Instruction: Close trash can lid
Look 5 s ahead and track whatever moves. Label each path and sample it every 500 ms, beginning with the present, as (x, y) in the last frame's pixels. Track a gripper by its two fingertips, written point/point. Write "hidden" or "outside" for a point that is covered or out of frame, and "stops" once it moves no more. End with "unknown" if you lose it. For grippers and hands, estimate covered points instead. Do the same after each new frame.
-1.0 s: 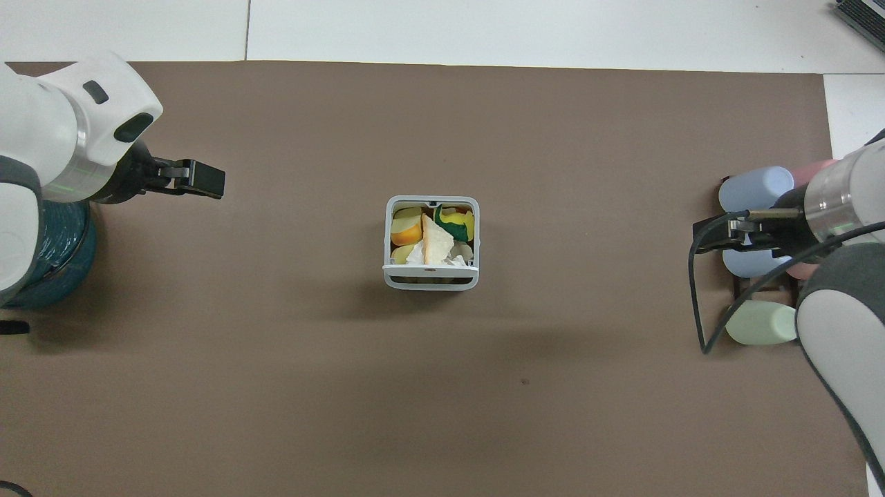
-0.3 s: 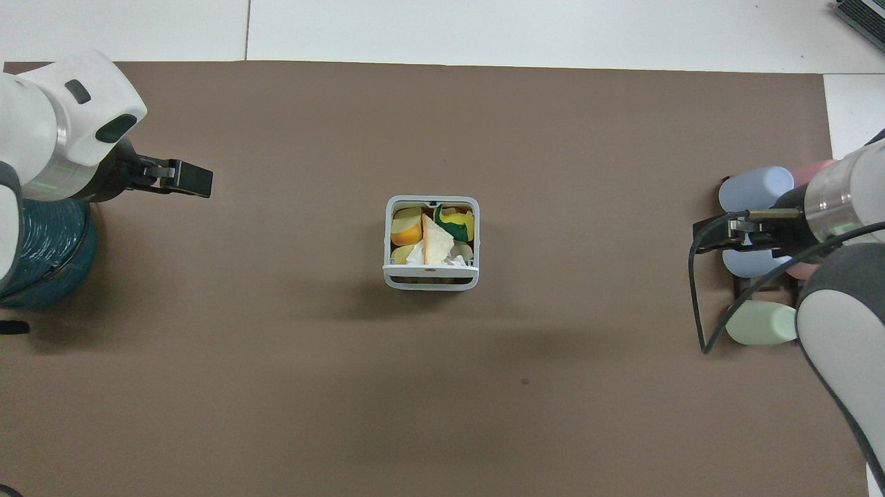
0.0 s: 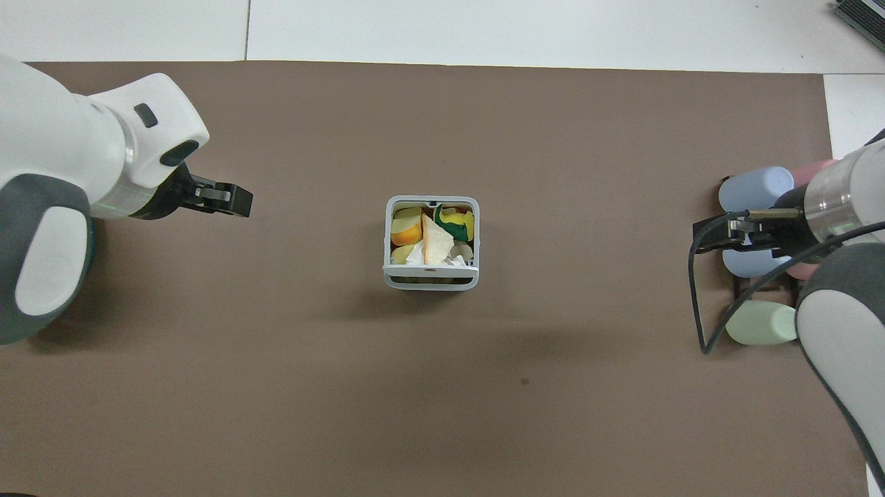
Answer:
white trash can lid: (431, 273) (431, 273) (431, 273) (431, 273) (431, 267) (431, 249) stops
left gripper: (249, 213)/(252, 196) (343, 295)/(346, 280) (386, 333)/(387, 318) (456, 326)/(457, 311) (462, 290)/(461, 276) (450, 236)/(449, 223) (455, 224)/(454, 210) (455, 222)/(454, 209) (440, 212)/(439, 198) (382, 186)/(381, 171) (251, 176)/(253, 158)

